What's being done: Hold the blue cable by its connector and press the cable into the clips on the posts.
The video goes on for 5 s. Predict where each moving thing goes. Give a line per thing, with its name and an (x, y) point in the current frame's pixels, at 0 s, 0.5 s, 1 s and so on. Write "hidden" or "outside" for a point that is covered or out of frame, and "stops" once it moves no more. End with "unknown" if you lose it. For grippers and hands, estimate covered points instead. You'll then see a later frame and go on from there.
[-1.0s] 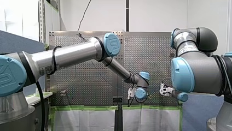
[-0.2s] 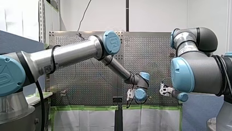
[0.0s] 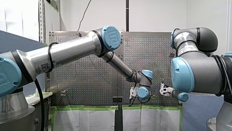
robot's left gripper: (148, 94) (147, 87) (141, 85) (136, 82) (132, 78) (129, 72) (126, 65) (121, 60) (117, 54) stops

